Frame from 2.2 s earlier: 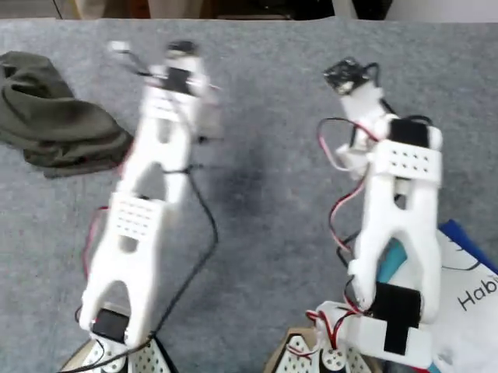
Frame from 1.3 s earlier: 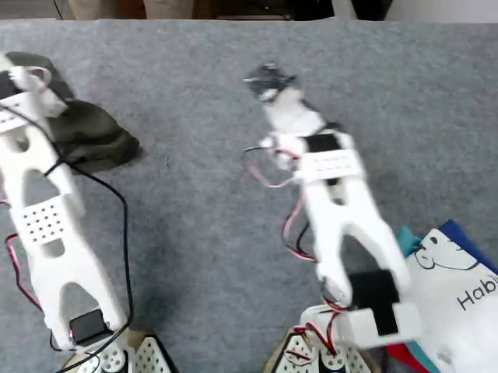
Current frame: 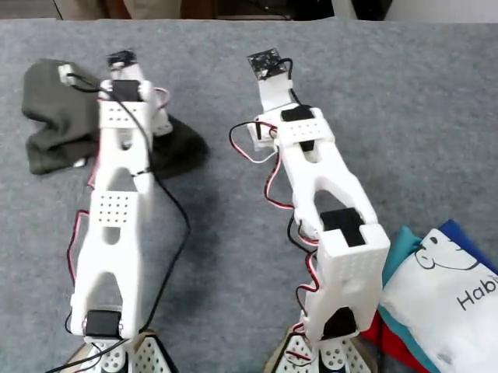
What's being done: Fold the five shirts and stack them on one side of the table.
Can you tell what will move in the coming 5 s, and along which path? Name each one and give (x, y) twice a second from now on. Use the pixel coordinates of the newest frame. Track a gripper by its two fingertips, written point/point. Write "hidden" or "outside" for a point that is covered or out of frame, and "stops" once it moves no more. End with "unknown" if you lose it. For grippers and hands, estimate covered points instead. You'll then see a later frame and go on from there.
dark olive green T-shirt: (107, 123) (121, 126) (109, 123) (110, 122) (144, 117) (188, 110) (208, 108) stops
left gripper: (143, 134)/(149, 134) (132, 127)/(149, 127) (65, 124)/(79, 120) (48, 123)/(57, 121) (52, 121)/(65, 118) (23, 126)/(43, 113) (32, 126)/(60, 111) (63, 128)/(92, 117) (82, 134)/(109, 127) (101, 140)/(126, 137) (108, 143)/(132, 141)
right gripper: (279, 131)/(268, 134) (279, 131)/(268, 134) (200, 145)/(177, 162) (186, 145)/(179, 150) (248, 112)/(241, 114) (310, 92)/(303, 92) (331, 83)/(317, 84) (329, 91)/(311, 96) (330, 109)/(315, 119) (330, 128)/(318, 142) (311, 140)/(301, 159)

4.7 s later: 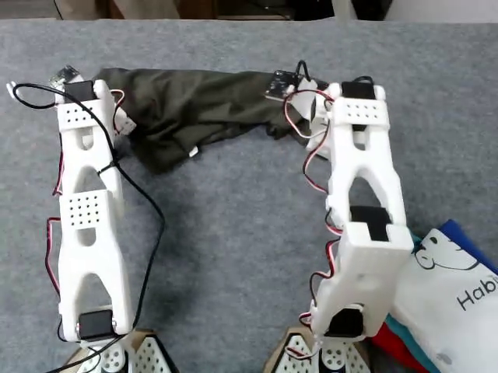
dark olive green T-shirt: (208, 110) (208, 110) (208, 110) (208, 110) (208, 110) (208, 110) (208, 110) (197, 107) (202, 103) (205, 101) (200, 102)
left gripper: (108, 143)/(132, 141) (107, 143)/(132, 141) (107, 143)/(132, 141) (107, 143)/(132, 141) (107, 143)/(132, 141) (107, 143)/(132, 141) (107, 143)/(132, 141) (76, 134)/(103, 123) (100, 125)/(130, 113) (155, 151)/(187, 148) (172, 168)/(199, 170)
right gripper: (331, 135)/(320, 152) (305, 143)/(296, 162) (312, 143)/(303, 161) (320, 130)/(311, 145) (317, 136)/(311, 145) (316, 131)/(312, 138) (317, 124)/(312, 129) (292, 83)/(287, 88) (309, 41)/(303, 46) (321, 30)/(315, 35) (313, 32)/(307, 37)

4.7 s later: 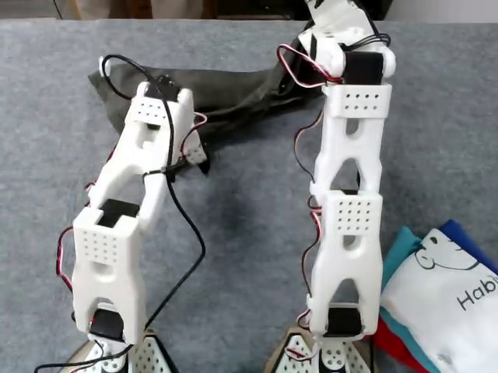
dark olive green T-shirt: (202, 102) (200, 102) (198, 103) (198, 103) (198, 103) (198, 103) (198, 101) (215, 82) (224, 127) (211, 180) (215, 156)
left gripper: (174, 169)/(206, 172) (170, 167)/(194, 169) (167, 164)/(182, 167) (167, 164)/(191, 167) (160, 165)/(181, 170) (162, 161)/(170, 162) (161, 155)/(167, 156) (105, 70)/(111, 71) (19, 37)/(26, 37) (0, 57)/(7, 60) (29, 77)/(35, 78)
right gripper: (316, 33)/(310, 37) (312, 31)/(305, 36) (307, 30)/(301, 35) (306, 30)/(300, 35) (306, 30)/(300, 35) (306, 30)/(300, 35) (304, 31)/(298, 36) (322, 5)/(314, 9) (441, 30)/(427, 31) (441, 24)/(425, 28) (369, 4)/(356, 7)

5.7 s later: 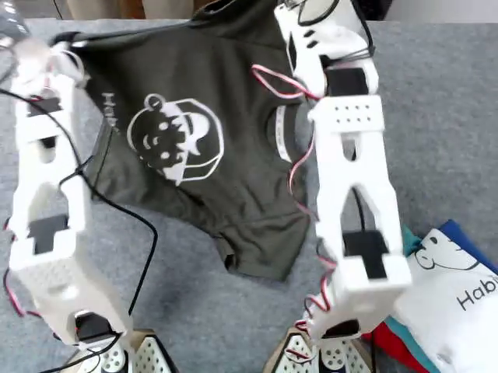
dark olive green T-shirt: (206, 129) (215, 127) (209, 132) (200, 149) (202, 153) (202, 154) (205, 156) (211, 173) (212, 179) stops
left gripper: (68, 44)/(75, 44) (104, 40)/(111, 40) (101, 20)/(108, 21) (103, 41)/(110, 42) (109, 86)/(116, 87) (110, 101)/(117, 101) (110, 106)/(117, 106) (107, 106)/(125, 104) (108, 108)/(126, 106) (111, 117)/(128, 114) (111, 117)/(128, 114)
right gripper: (296, 0)/(288, 4) (335, 0)/(327, 2) (353, 2)/(335, 8) (336, 30)/(310, 43) (273, 87)/(252, 103) (264, 134)/(248, 152) (265, 162)/(258, 170) (275, 193)/(267, 203) (285, 169)/(269, 187) (261, 113)/(244, 124) (248, 120)/(240, 125)

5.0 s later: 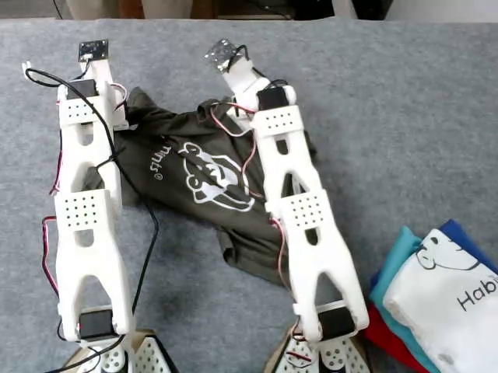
right gripper: (248, 120)/(240, 125) (269, 129)/(262, 134) (270, 140)/(263, 145) (281, 175)/(274, 180) (285, 191)/(274, 201) (283, 193)/(269, 205) (276, 200)/(260, 210) (269, 210)/(252, 219) (268, 212)/(252, 221) stops

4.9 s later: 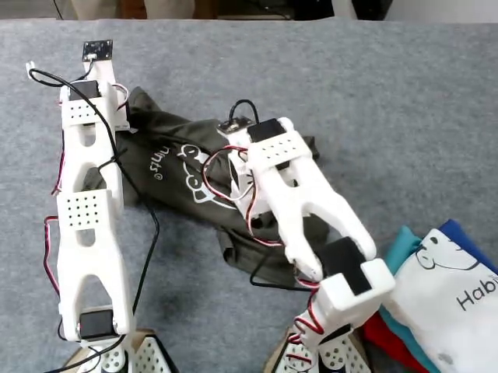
right gripper: (270, 214)/(254, 222) (265, 218)/(250, 226) (268, 218)/(252, 226) (273, 217)/(260, 224) (273, 213)/(259, 220) (271, 213)/(258, 220) (268, 213)/(261, 218) (265, 184)/(258, 189) (272, 173)/(265, 177) (272, 176)/(261, 183) (276, 162)/(260, 172)

